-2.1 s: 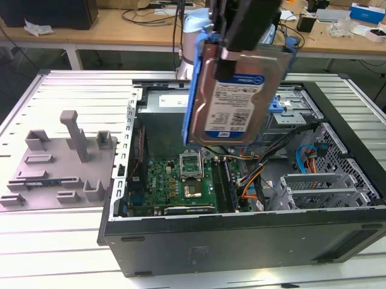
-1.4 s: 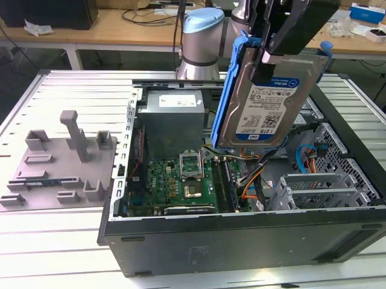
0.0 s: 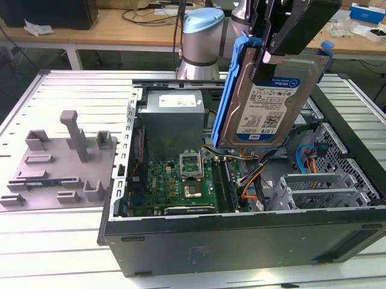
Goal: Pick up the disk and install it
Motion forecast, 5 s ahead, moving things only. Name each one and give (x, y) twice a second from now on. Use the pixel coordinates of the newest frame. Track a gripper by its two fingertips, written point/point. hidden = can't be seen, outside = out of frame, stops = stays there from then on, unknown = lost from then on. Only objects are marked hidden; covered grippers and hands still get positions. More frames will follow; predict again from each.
hard drive in blue caddy: (268, 102) (268, 100) (269, 99) (272, 100) (275, 102) (277, 105) (281, 110) (290, 115) (305, 116) (319, 118) (326, 120)
gripper: (252, 66)/(260, 77) (250, 65)/(257, 76) (251, 65)/(257, 76) (251, 67)/(256, 78) (258, 69)/(263, 81) (258, 69)/(263, 81) (260, 76)/(266, 88) (270, 81)/(276, 94) (287, 83)/(295, 96) (302, 84)/(311, 97) (309, 86)/(319, 99)

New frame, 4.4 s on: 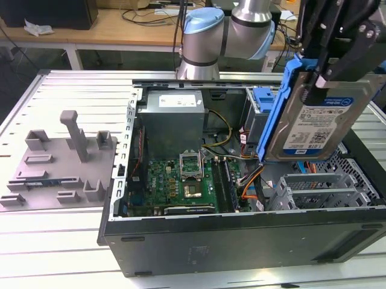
hard drive in blue caddy: (317, 117) (324, 119) (331, 121) (338, 122) (344, 123) (350, 125) (352, 126) (354, 127) (356, 128) (356, 132) (355, 135)
gripper: (299, 83)/(308, 96) (308, 85)/(318, 99) (317, 88)/(328, 101) (322, 90)/(334, 103) (328, 91)/(340, 104) (339, 92)/(351, 106) (344, 93)/(356, 107) (344, 94)/(356, 108) (344, 96)/(356, 109) (344, 99)/(356, 113) (343, 103)/(355, 117)

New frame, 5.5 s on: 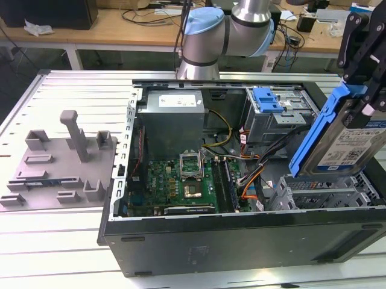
hard drive in blue caddy: (353, 137) (352, 139) (351, 141) (350, 144) (349, 147) (346, 150) (344, 154) (341, 158) (338, 163) (334, 168) (321, 180)
gripper: (341, 105)/(353, 119) (340, 108)/(352, 122) (339, 110)/(350, 124) (338, 112)/(349, 127) (338, 116)/(349, 130) (337, 119)/(348, 133) (333, 124)/(344, 139) (330, 129)/(340, 144) (327, 136)/(337, 151) (324, 143)/(334, 157) (321, 148)/(331, 165)

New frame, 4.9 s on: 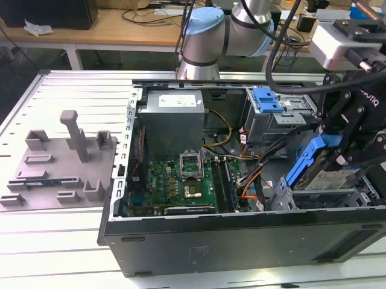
hard drive in blue caddy: (330, 172) (303, 196) stops
gripper: (322, 148)/(331, 163) (321, 147)/(332, 165) (321, 147)/(332, 165) (321, 147)/(333, 165) (321, 147)/(333, 165) (316, 139)/(328, 155) (315, 138)/(327, 152) (315, 136)/(327, 149) (314, 137)/(325, 150) (312, 135)/(324, 146) (310, 125)/(320, 134)

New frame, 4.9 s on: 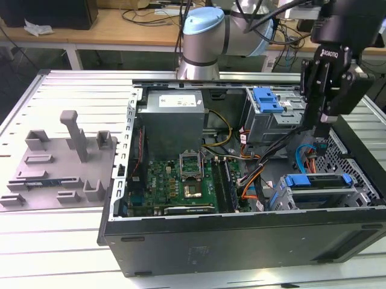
gripper: (310, 129)/(321, 138) (322, 121)/(333, 129) (335, 122)/(347, 129) (336, 123)/(348, 131) (334, 127)/(345, 134) (328, 127)/(338, 134) (325, 126)/(335, 131) (324, 127)/(333, 133) (320, 134)/(328, 140) (320, 136)/(326, 140) (319, 138)/(325, 142)

